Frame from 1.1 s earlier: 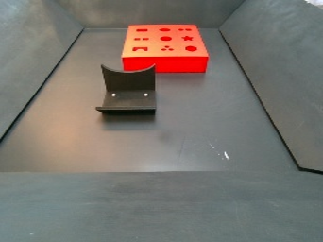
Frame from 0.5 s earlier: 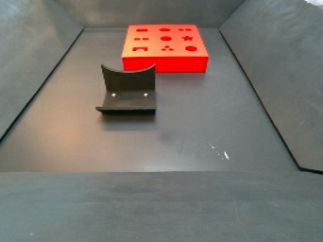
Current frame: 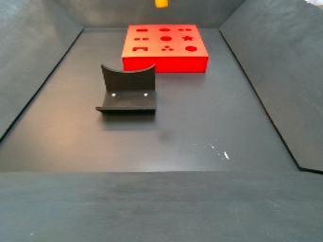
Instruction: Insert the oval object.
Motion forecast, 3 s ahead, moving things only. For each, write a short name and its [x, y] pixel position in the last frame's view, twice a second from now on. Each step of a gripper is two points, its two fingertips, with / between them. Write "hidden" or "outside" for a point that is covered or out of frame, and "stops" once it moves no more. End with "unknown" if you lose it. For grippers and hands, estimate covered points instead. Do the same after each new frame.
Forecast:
yellow oval peg: [161, 0] [162, 0] [162, 5] [163, 12] [166, 16] [166, 22] [165, 27]
robot gripper: outside outside [154, 1]/[169, 1] [156, 5]/[170, 5] [159, 11]/[173, 10] [159, 18]/[173, 17] [158, 24]/[172, 23]

